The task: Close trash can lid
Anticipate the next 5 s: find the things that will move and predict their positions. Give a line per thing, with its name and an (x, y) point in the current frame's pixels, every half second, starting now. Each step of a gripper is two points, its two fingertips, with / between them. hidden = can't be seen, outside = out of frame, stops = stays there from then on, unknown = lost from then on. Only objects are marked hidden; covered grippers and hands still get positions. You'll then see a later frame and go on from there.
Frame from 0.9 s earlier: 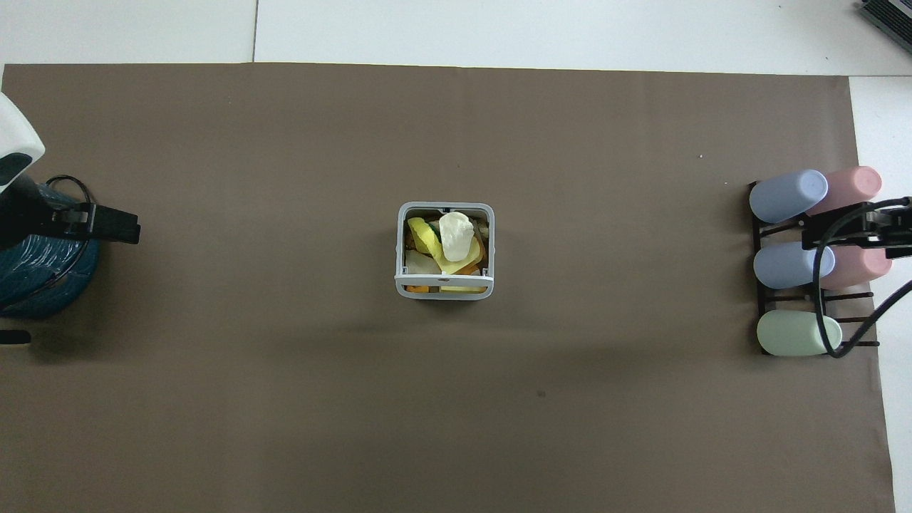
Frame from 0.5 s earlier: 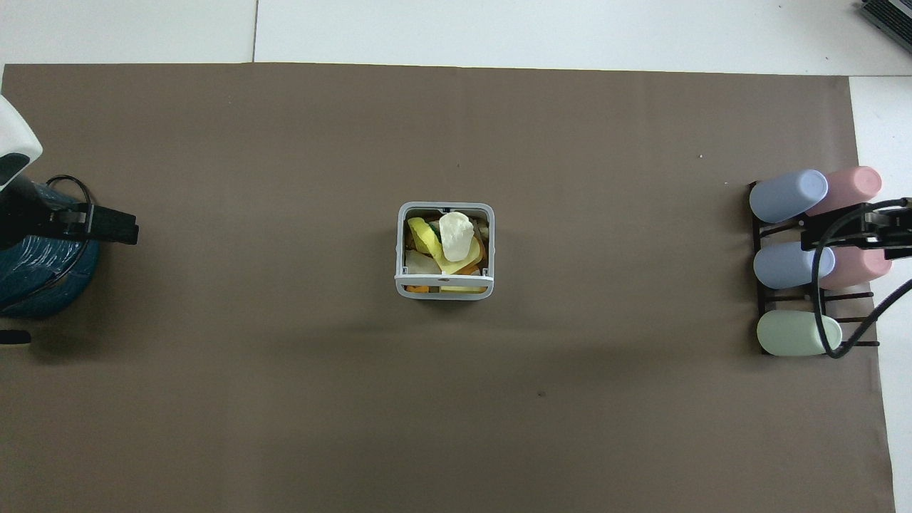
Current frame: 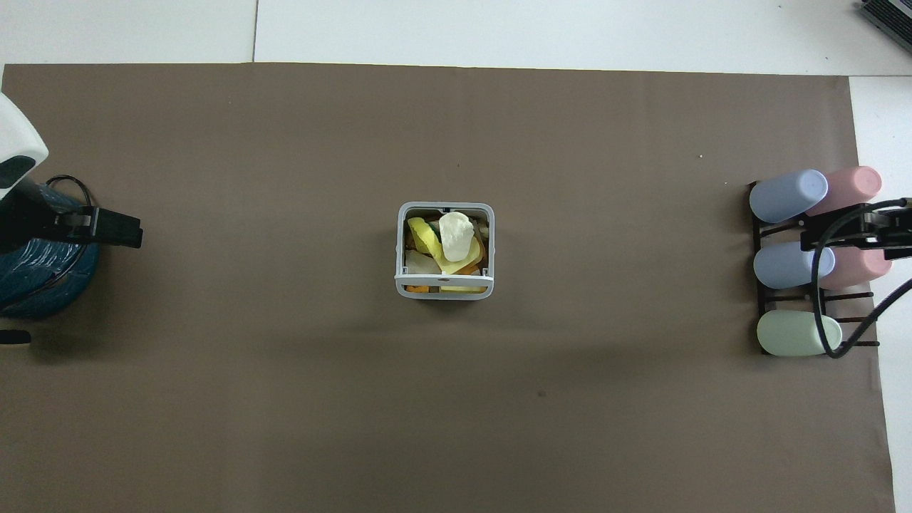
white trash can lid: (445, 282) (445, 282) (445, 282) hidden hidden (445, 265) (446, 257) stops
robot's left gripper: (134, 236)/(53, 230) (293, 236)/(214, 222) (396, 273)/(353, 262) (416, 290)/(415, 289) (436, 303)/(435, 303) (442, 277)/(441, 277) (433, 222)/(432, 222) (447, 206)/(446, 206) stops

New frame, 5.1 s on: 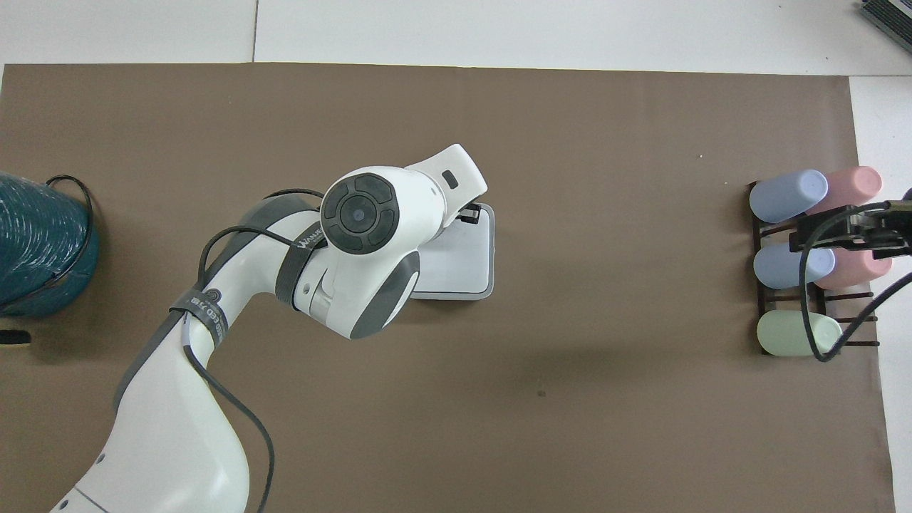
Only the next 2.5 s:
robot's left gripper: (449, 202)/(448, 202) (421, 216)/(420, 216) (385, 218)/(365, 216) (323, 203)/(260, 201) (220, 210)/(150, 207) (141, 223)/(64, 220)

